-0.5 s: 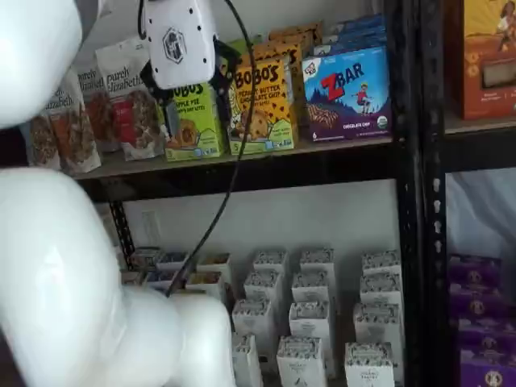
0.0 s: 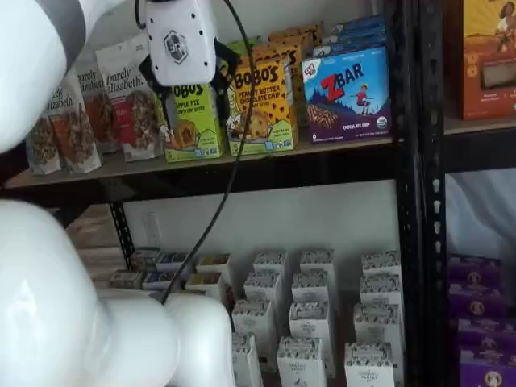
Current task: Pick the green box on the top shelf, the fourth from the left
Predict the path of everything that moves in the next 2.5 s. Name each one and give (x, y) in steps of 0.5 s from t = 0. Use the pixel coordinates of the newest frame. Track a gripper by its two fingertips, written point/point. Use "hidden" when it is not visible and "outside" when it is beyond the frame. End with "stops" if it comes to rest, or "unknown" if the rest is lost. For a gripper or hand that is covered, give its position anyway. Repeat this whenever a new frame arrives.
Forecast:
robot gripper: (170, 131)/(226, 119) (170, 123)/(223, 112) (162, 111)/(210, 105) (152, 109)/(201, 102) (143, 106)/(191, 98) (133, 103)/(181, 95)

